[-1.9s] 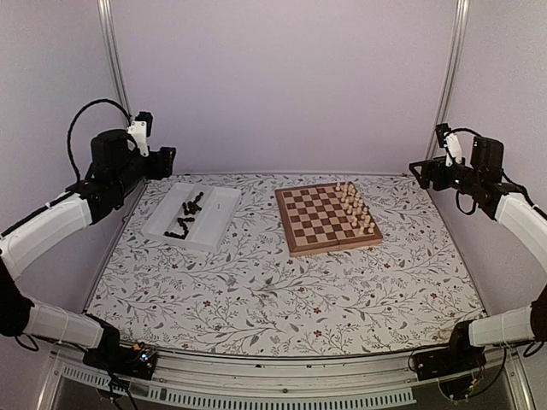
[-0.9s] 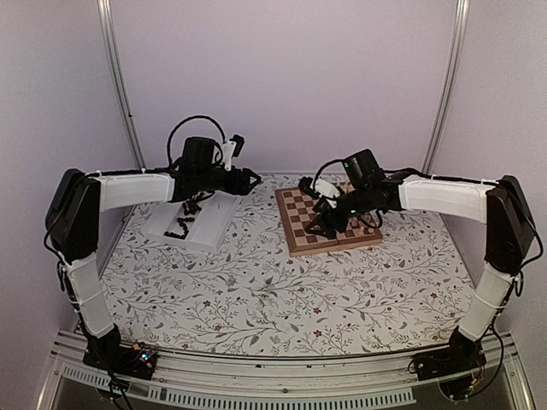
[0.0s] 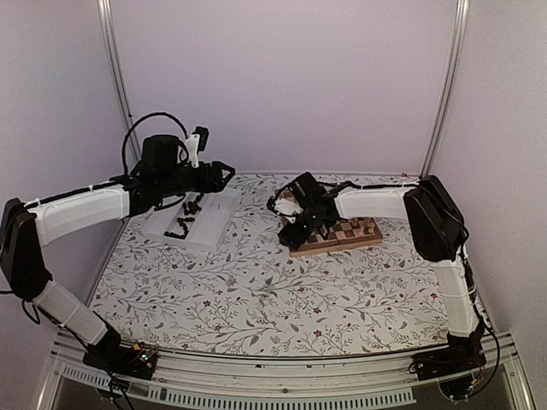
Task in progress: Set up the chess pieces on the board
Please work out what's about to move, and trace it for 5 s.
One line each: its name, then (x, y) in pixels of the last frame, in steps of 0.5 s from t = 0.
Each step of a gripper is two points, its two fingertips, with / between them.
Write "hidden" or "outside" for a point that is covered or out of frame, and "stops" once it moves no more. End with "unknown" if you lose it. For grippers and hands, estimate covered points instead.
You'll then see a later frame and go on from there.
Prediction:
wooden chessboard: (327, 218) (334, 229) (338, 237) (338, 237) (338, 237) (338, 237) (339, 237) (343, 238) (354, 243) stops
robot's left gripper: (215, 171)/(234, 172) (228, 183)/(246, 184) (267, 208)/(285, 212) (284, 207)/(302, 211) (291, 214)/(308, 217) (286, 215)/(304, 219) (286, 216)/(307, 222) (287, 227)/(307, 235) (300, 259)/(319, 271) (286, 239)/(309, 256) (214, 214)/(241, 222)
robot's right gripper: (283, 246)/(298, 227) (309, 265)/(318, 249) (333, 288)/(343, 261) (394, 228)/(408, 219) (419, 238)/(419, 238) (414, 246)/(414, 246) (405, 242)/(405, 242) (402, 240)/(403, 240) (401, 240)/(403, 240) (404, 238)/(409, 239) (408, 227)/(417, 228)

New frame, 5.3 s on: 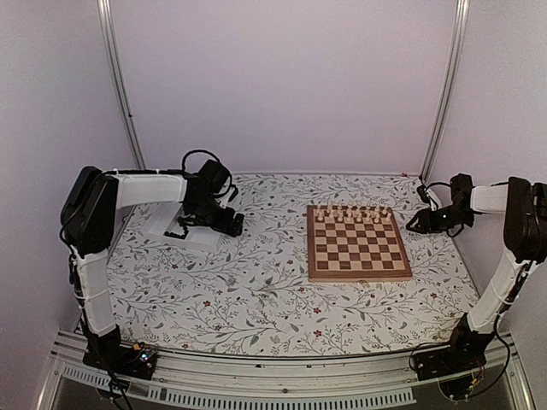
white plastic tray: (193, 216) (207, 227) (223, 241) (232, 245) stops
dark chess knight: (185, 227) (201, 241) (221, 258) (229, 262) (230, 263) (232, 263) (234, 253) (236, 240) (299, 240) (336, 256) (343, 260)
robot's left gripper: (214, 225)/(240, 233) (223, 251)/(247, 260) (258, 273)/(281, 289) (272, 255)/(295, 273) (227, 239)/(244, 248) (228, 254)/(236, 259) (229, 259)/(233, 261) (230, 242)/(233, 243) (300, 237)/(303, 239) (338, 254)/(340, 256) (343, 257)/(345, 259)

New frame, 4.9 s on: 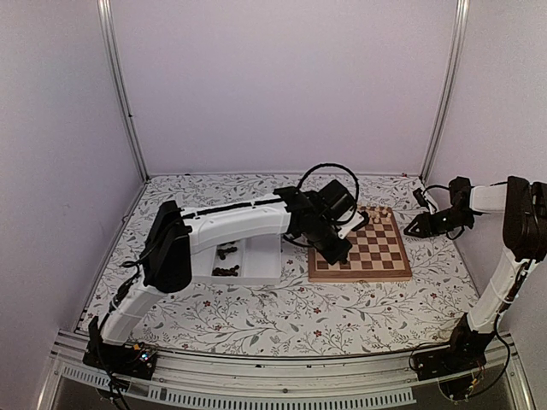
robot's left gripper: (342, 256)/(344, 258) (344, 258)/(346, 261) (343, 258)/(347, 262) (346, 259)/(348, 262) (347, 257)/(351, 262) (339, 239)/(350, 251) (237, 212)/(248, 217) (220, 225)/(229, 229) (219, 228)/(226, 232) (220, 232)/(225, 234) (219, 233)/(223, 235)

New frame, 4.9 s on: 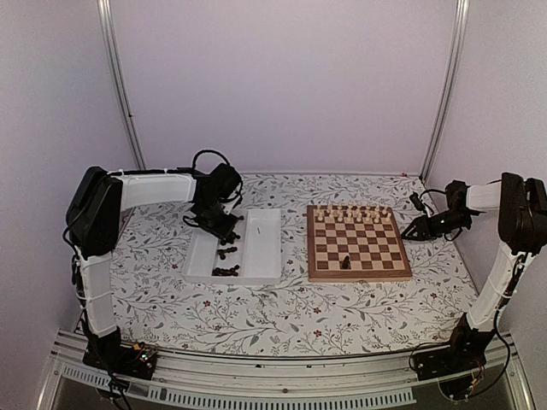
dark chess piece: (233, 236) (233, 236) (239, 235) (279, 225) (307, 220) (325, 210) (329, 208) (329, 209) (366, 216) (381, 253) (381, 260)
dark chess piece: (225, 235) (225, 237) (235, 227) (274, 219) (299, 214) (314, 205) (319, 203) (317, 204) (306, 213) (303, 214) (302, 215)
robot's left gripper: (219, 233)/(224, 235) (219, 234)/(221, 235) (230, 222)/(232, 223) (267, 211)/(269, 212) (292, 210)/(294, 210) (303, 199)/(305, 200) (308, 197)/(309, 197) (306, 198)/(308, 198) (296, 207)/(297, 208) stops
robot's right gripper: (402, 236)/(409, 236) (402, 236)/(409, 236) (402, 236)/(409, 237) (400, 230)/(405, 231) (367, 205)/(367, 206) (343, 214)/(343, 221) (334, 209)/(332, 214) (336, 213)/(335, 215) (368, 215)/(370, 213) (384, 256)/(385, 253) (384, 262)/(385, 259)

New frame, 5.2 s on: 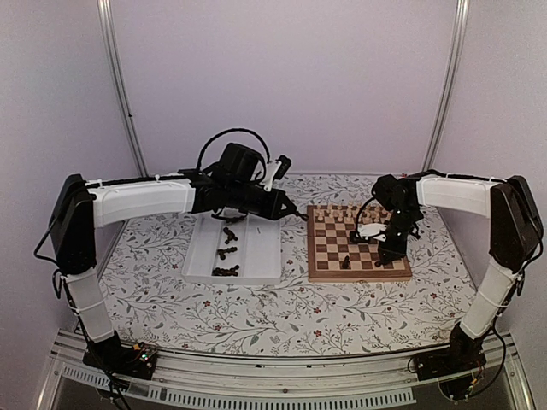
dark chess piece: (302, 216) (300, 218) (302, 222) (316, 234) (331, 246) (330, 247) (329, 248) (329, 248) (332, 245) (341, 243) (367, 253)
robot's left gripper: (292, 209)/(294, 209) (292, 211)/(293, 211) (292, 214)/(294, 215) (318, 228)/(320, 229) (328, 240)/(329, 241) (326, 240)/(335, 249) (276, 182)/(292, 190) (226, 182)/(242, 185) (230, 184)/(245, 188) stops
robot's right gripper: (383, 263)/(384, 258) (381, 266)/(382, 260) (382, 259)/(385, 246) (411, 211)/(420, 202) (404, 213)/(413, 207) (400, 215)/(408, 208) (349, 233)/(353, 221) (331, 242)/(336, 231) (328, 245)/(330, 241) (346, 231)/(347, 229) (366, 250)/(367, 248)

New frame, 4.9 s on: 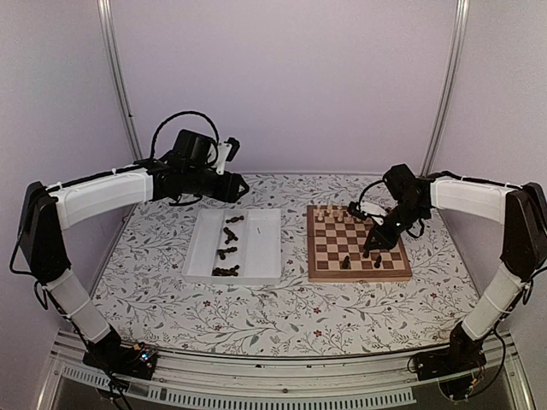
robot's left gripper: (233, 186)/(248, 190) (233, 186)/(248, 190) (234, 187)/(248, 192) (235, 192)/(249, 196) (239, 193)/(253, 199) (236, 206)/(249, 213) (236, 208)/(250, 215) (238, 211)/(251, 218) stops
robot's right gripper: (366, 248)/(367, 245) (366, 255)/(367, 252) (366, 256)/(368, 254) (364, 258)/(368, 250) (381, 224)/(386, 216) (371, 250)/(374, 245) (371, 251)/(374, 246) (373, 253)/(375, 248) (372, 260)/(373, 255) (369, 261)/(370, 256) (384, 251)/(388, 243)

